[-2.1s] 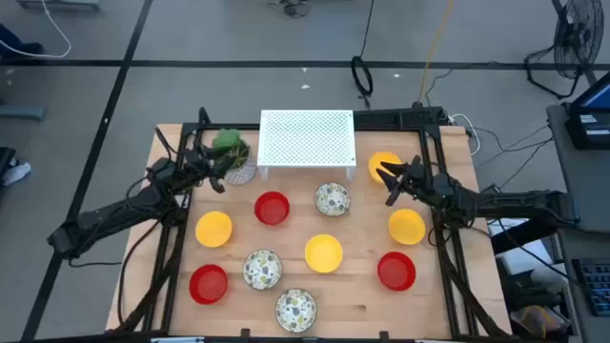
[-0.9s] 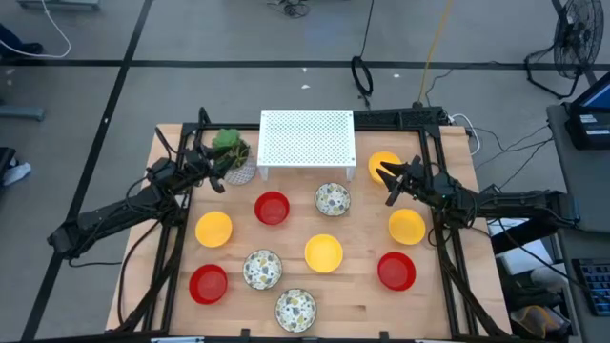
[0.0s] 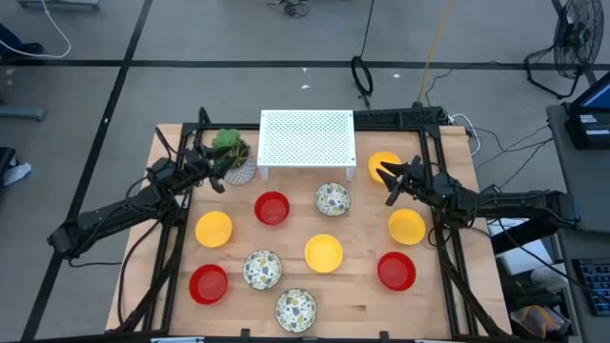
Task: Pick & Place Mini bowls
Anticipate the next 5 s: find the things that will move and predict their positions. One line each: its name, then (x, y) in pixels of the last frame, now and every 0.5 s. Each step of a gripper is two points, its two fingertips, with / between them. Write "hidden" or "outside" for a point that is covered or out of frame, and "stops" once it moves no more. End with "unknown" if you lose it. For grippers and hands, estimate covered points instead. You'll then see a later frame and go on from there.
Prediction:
robot's left gripper: (233, 148)/(237, 157) (233, 148)/(237, 157) (233, 148)/(237, 157) (233, 148)/(237, 157) (233, 148)/(237, 157) (233, 148)/(237, 157) (232, 147)/(237, 155) (231, 143)/(235, 152) (257, 166)/(258, 177) (269, 200)/(268, 211) (270, 220)/(267, 231)

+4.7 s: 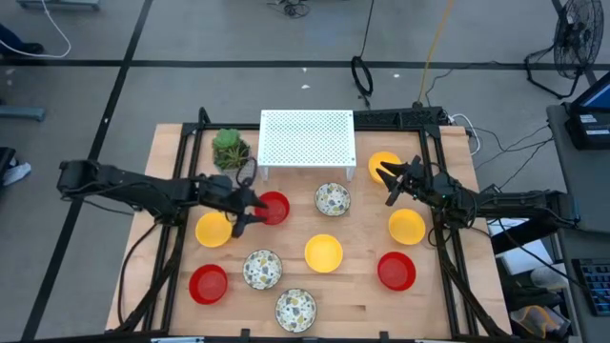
red mini bowl: (272, 208) (272, 208) (270, 208) (271, 203) (293, 178) (284, 151) (275, 128) stops
robot's left gripper: (270, 210)/(268, 221) (270, 218)/(268, 229) (268, 217)/(267, 227) (275, 220)/(275, 220) (297, 197)/(297, 197) (287, 148)/(287, 148) (284, 142)/(284, 143) (281, 131)/(283, 136) (289, 133)/(291, 141) (302, 166)/(301, 176) (269, 241)/(266, 250)

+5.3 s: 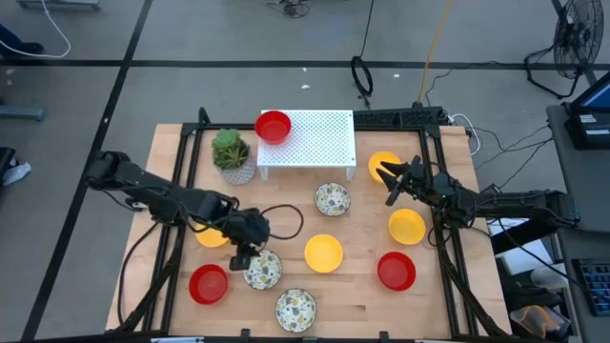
floral patterned bowl: (262, 270) (263, 270) (263, 271) (264, 272) (271, 259) (292, 199) (299, 164) (305, 147) (308, 145) stops
robot's left gripper: (261, 247)/(259, 256) (257, 251)/(256, 259) (260, 252)/(259, 260) (267, 257)/(267, 259) (274, 248)/(274, 249) (297, 176)/(297, 178) (292, 128)/(292, 128) (302, 132)/(302, 132) stops

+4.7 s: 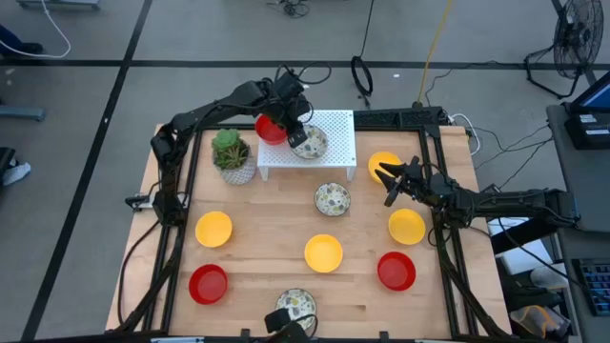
yellow mini bowl: (213, 229) (213, 229) (213, 229) (213, 229) (213, 229) (213, 229) (213, 229) hidden hidden hidden (240, 233)
robot's left gripper: (302, 130)/(304, 134) (304, 121)/(308, 129) (283, 175)/(284, 184) (248, 224)/(248, 231) (223, 239)/(222, 243) (222, 235)/(223, 239) (210, 234)/(215, 244) (218, 239)/(222, 250) (215, 239)/(220, 249) (219, 238)/(221, 241) (255, 252)/(255, 253)
robot's right gripper: (376, 171)/(380, 165) (376, 171)/(380, 165) (376, 171)/(380, 165) (376, 171)/(380, 165) (376, 172)/(380, 166) (376, 172)/(380, 166) (376, 171)/(379, 167) (376, 171)/(379, 167) (376, 171)/(379, 167) (375, 171)/(378, 166) (368, 187)/(369, 181)

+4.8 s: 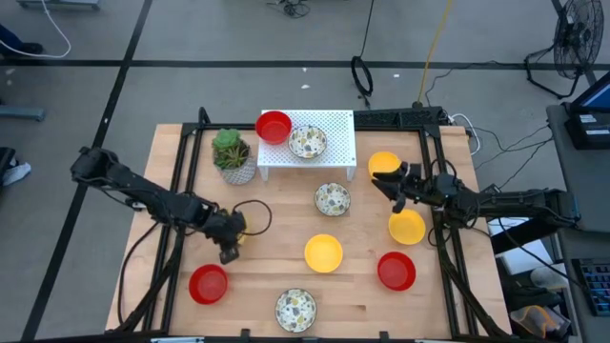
yellow mini bowl: (232, 231) (253, 236) (275, 241) (290, 240) (298, 237) (301, 238) (304, 239) (306, 234) (315, 226) (326, 211) (347, 181)
robot's left gripper: (239, 246)/(239, 247) (270, 249)/(270, 249) (271, 249)/(271, 249) (279, 251)/(279, 251) (286, 250)/(285, 250) (289, 249)/(289, 250) (290, 248)/(290, 249) (303, 243)/(295, 254) (320, 232)/(313, 248) (334, 220)/(328, 238) (329, 184)/(330, 203)
robot's right gripper: (372, 182)/(373, 176) (353, 194)/(353, 187) (322, 226)/(318, 215) (312, 227)/(309, 216) (314, 231)/(310, 221) (314, 245)/(309, 236) (312, 245)/(311, 244) (311, 243)/(311, 243) (320, 235)/(320, 235) (330, 229)/(330, 229) (344, 192)/(344, 192)

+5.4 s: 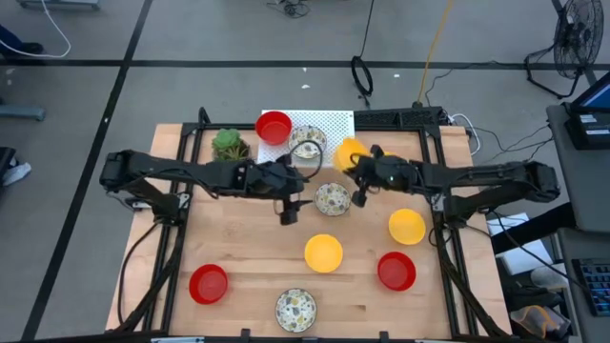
yellow mini bowl: (351, 155) (348, 137) (346, 118) (340, 115) (337, 114) stops
robot's left gripper: (311, 182)/(313, 200) (287, 170)/(290, 189) (266, 167)/(270, 185) (263, 163)/(267, 182) (262, 163)/(266, 181) (262, 163)/(266, 181) (262, 164)/(266, 182) (262, 171)/(265, 189) stops
robot's right gripper: (343, 170)/(343, 170) (339, 148)/(339, 148) (335, 130)/(335, 130) (330, 128)/(330, 127) (327, 129)/(328, 128) (325, 129)/(329, 124) (341, 131)/(346, 123) (373, 175)/(378, 168) (374, 178)/(380, 173) (376, 183)/(381, 178) (377, 176)/(377, 176)

